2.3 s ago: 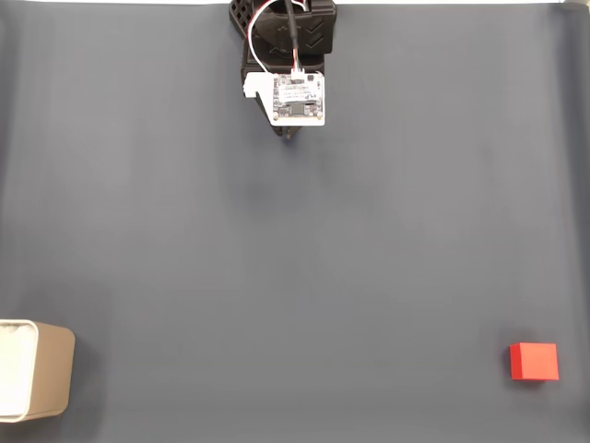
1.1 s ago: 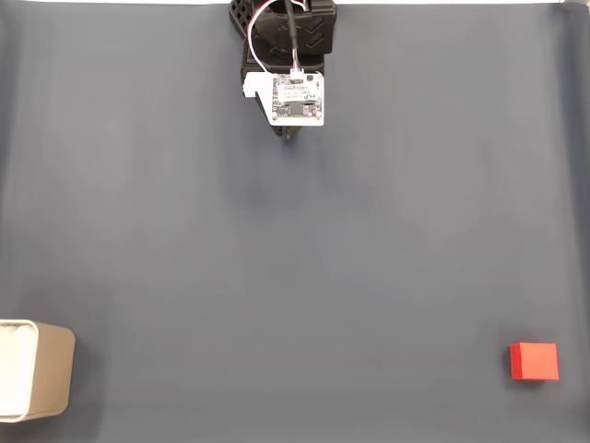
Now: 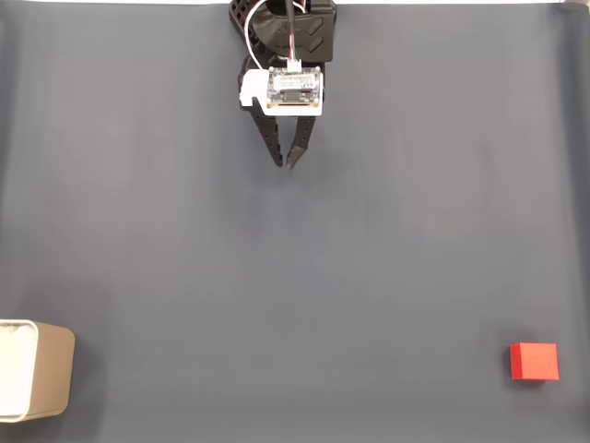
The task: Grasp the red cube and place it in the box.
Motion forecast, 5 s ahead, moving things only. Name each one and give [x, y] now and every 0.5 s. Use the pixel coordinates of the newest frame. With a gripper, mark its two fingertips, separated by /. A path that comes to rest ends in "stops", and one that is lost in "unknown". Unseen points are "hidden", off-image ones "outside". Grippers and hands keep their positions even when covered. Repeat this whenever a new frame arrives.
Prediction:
black robot gripper: [280, 166]/[289, 168] [283, 174]/[294, 176] [300, 183]/[312, 183] [345, 195]/[358, 193] [395, 218]/[414, 211] [434, 255]/[468, 239] [467, 289]/[507, 262] [495, 322]/[535, 282] [504, 353]/[545, 309] [508, 365]/[549, 322] [514, 371]/[552, 328]

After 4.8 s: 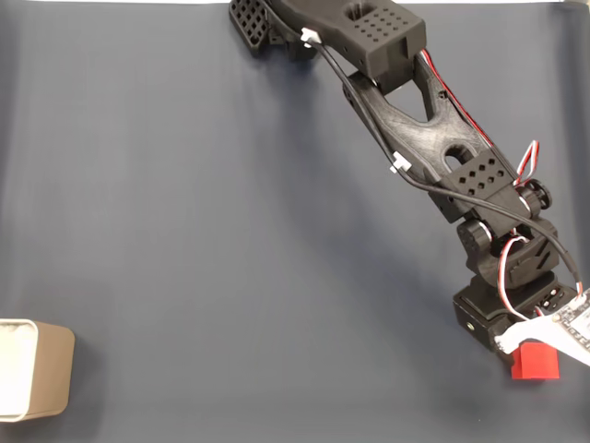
red cube: [534, 361] [534, 361] [537, 360] [542, 359] [546, 356] [549, 354] [549, 353] [551, 352] stops
black robot gripper: [513, 369]/[551, 327] [517, 373]/[554, 330] [519, 374]/[555, 332] [526, 375]/[558, 333] [530, 374]/[561, 332] [534, 373]/[563, 332] [536, 373]/[563, 332] [534, 368]/[564, 333] [533, 364]/[564, 333] stops

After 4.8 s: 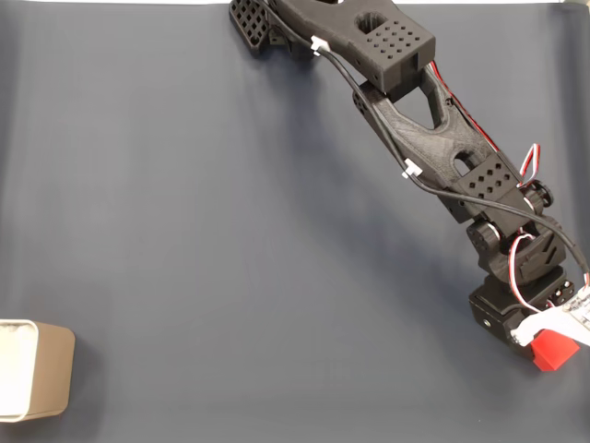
red cube: [554, 349] [549, 343] [546, 326] [493, 300] [353, 316] [222, 320] [100, 322] [45, 341] [5, 355] hidden hidden
black robot gripper: [534, 360]/[566, 332] [526, 355]/[562, 328] [519, 337]/[559, 311] [463, 313]/[512, 290] [325, 324]/[382, 318] [196, 323]/[254, 332] [75, 320]/[132, 343] [32, 336]/[72, 364] [0, 347]/[21, 379] [0, 341]/[0, 377] [0, 341]/[0, 378]

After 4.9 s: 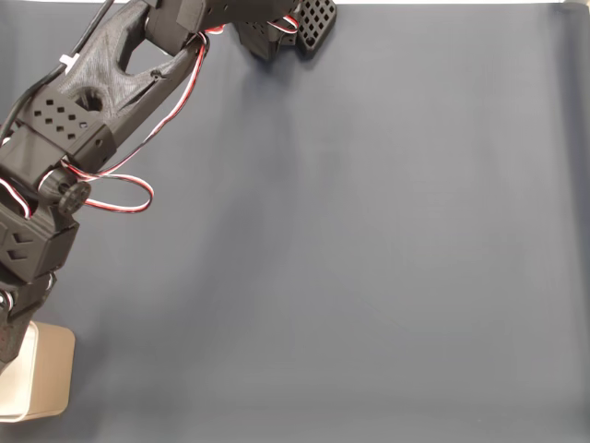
black robot gripper: [0, 341]/[0, 377] [0, 341]/[0, 378] [0, 342]/[27, 396] [0, 343]/[42, 408] [0, 343]/[40, 411] [0, 348]/[24, 396] [0, 356]/[0, 368] [110, 367]/[125, 377] [249, 338]/[263, 343] [288, 277]/[301, 279] [285, 231]/[296, 234]

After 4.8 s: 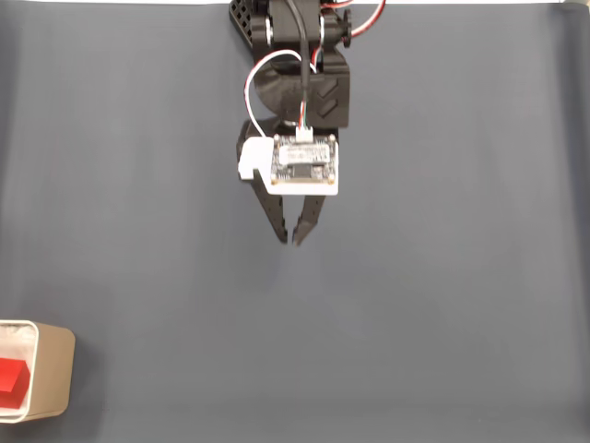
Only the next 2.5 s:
black robot gripper: [285, 243]/[297, 246] [284, 213]/[295, 216] [284, 183]/[294, 186] [282, 153]/[291, 156] [282, 137]/[289, 140] [282, 135]/[289, 138]

